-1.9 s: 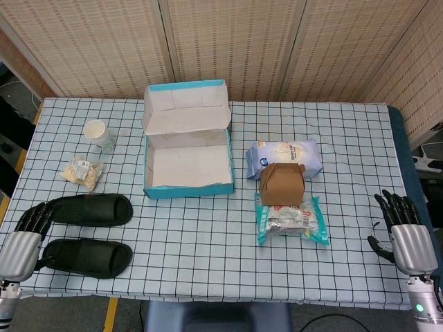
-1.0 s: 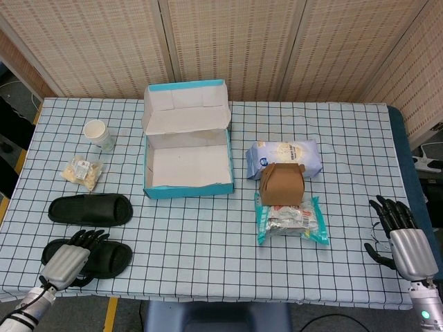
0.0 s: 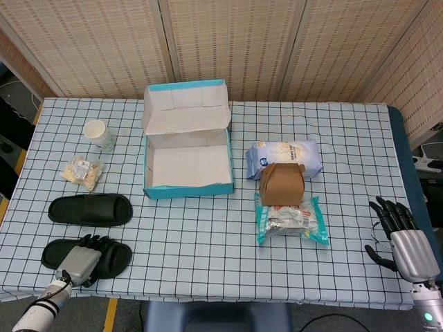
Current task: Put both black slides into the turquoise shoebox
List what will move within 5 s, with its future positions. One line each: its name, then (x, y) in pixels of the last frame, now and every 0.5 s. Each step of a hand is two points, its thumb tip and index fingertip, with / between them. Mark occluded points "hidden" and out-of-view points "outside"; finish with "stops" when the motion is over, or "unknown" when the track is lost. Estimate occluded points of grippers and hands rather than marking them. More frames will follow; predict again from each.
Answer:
black slide sandal: (87, 258) (88, 260) (89, 258) (94, 235) (115, 191) (154, 160) (173, 153) (181, 154) (186, 156) (187, 160) (188, 161)
left robot hand: (98, 277)/(115, 240) (98, 279)/(114, 241) (97, 275)/(113, 236) (99, 249)/(117, 208) (119, 203)/(136, 164) (158, 170)/(173, 134) (178, 161)/(192, 130) (184, 162)/(199, 131) (187, 163)/(202, 133) (190, 165)/(206, 137) (191, 165)/(209, 140)
right robot hand: (366, 246)/(370, 202) (365, 246)/(369, 203) (365, 247)/(368, 204) (365, 247)/(368, 203) (361, 243)/(364, 200) (344, 231)/(345, 189) (298, 185)/(293, 143) (255, 167)/(239, 134) (235, 169)/(221, 144) (223, 169)/(213, 147) (219, 169)/(211, 150)

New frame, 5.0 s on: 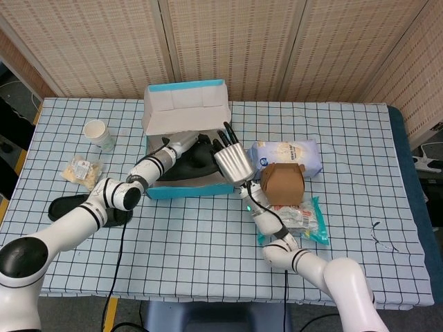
black slide sandal: (188, 161) (191, 151) (199, 152) (198, 155) (186, 160) (185, 168) stops
left robot hand: (191, 165)/(209, 140) (190, 155)/(210, 120) (190, 160)/(210, 129) (190, 147)/(206, 108) (186, 156)/(202, 116) (181, 164)/(201, 124) (177, 162)/(195, 123) (170, 173)/(188, 132) (139, 199)/(149, 161) (96, 224)/(108, 185) (92, 229)/(103, 192)
right robot hand: (219, 169)/(211, 150) (220, 164)/(215, 146) (227, 159)/(223, 137) (225, 161)/(221, 138) (215, 166)/(211, 143) (214, 173)/(210, 147) (216, 180)/(204, 143) (231, 184)/(216, 140) (284, 197)/(277, 149) (316, 226)/(316, 177) (314, 230)/(312, 180)

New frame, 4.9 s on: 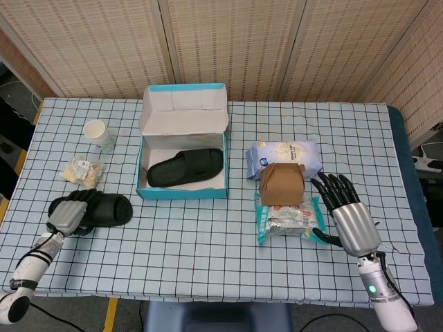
black slide sandal: (186, 167) (186, 167) (186, 167) (186, 167) (186, 167) (186, 167) (186, 167) (174, 172) (164, 175) (161, 175) (163, 178)
black slide sandal: (91, 210) (90, 209) (90, 209) (91, 204) (139, 178) (175, 156) (182, 145) (169, 157) (164, 164) (161, 165) (165, 165)
turquoise shoebox: (183, 142) (183, 142) (183, 142) (183, 142) (183, 142) (183, 142) (183, 142) (172, 147) (164, 149) (161, 150) (168, 153)
left robot hand: (91, 230)/(102, 192) (96, 228)/(107, 193) (98, 226)/(109, 194) (98, 222)/(107, 190) (141, 195)/(154, 160) (175, 172)/(190, 136) (182, 161)/(198, 126) (173, 171)/(185, 140) (170, 178)/(181, 151) (168, 180)/(179, 154) (174, 176)/(188, 145)
right robot hand: (314, 230)/(311, 180) (316, 231)/(315, 180) (316, 232)/(315, 181) (316, 232)/(316, 182) (320, 231)/(319, 181) (324, 230)/(325, 180) (330, 229)/(332, 180) (327, 233)/(327, 183) (321, 235)/(318, 186) (318, 237)/(315, 187) (319, 238)/(315, 189)

